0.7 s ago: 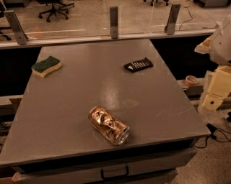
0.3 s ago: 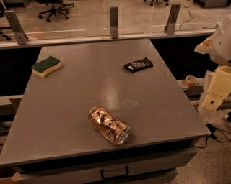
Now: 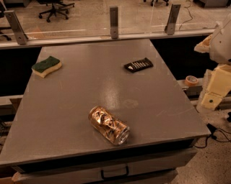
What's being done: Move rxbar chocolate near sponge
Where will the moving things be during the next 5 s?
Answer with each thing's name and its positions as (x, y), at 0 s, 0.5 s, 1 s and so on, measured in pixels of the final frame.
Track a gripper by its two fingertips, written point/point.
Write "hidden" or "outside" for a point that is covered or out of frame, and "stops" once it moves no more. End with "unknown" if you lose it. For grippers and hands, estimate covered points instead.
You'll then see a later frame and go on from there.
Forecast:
robot gripper: (202, 111)/(201, 99) (182, 98)/(183, 87) (167, 88)/(169, 78) (159, 82)/(162, 73) (153, 80)/(156, 71) (143, 78)/(147, 68) (135, 75)/(138, 64) (131, 70)/(134, 63) (130, 67)/(132, 63) (131, 66)/(133, 63) (133, 65)/(135, 63)

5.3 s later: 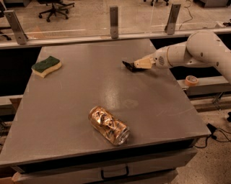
black rxbar chocolate bar: (136, 65) (143, 58) (150, 43) (145, 42) (124, 41) (104, 42) (90, 50) (76, 57) (70, 63) (70, 67) (71, 69)
robot gripper: (134, 65)/(135, 63) (147, 49)/(147, 47) (155, 32)/(154, 29) (149, 31)/(149, 28) (128, 29)/(128, 26) (107, 31)/(107, 28) (93, 38)/(93, 36) (78, 46)/(78, 43) (71, 51)/(71, 49) (67, 55)/(70, 51) (62, 59)/(67, 52)

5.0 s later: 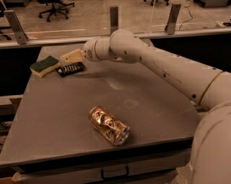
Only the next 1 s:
robot gripper: (62, 59)/(67, 52) (79, 48)/(84, 43) (115, 30)/(118, 26)

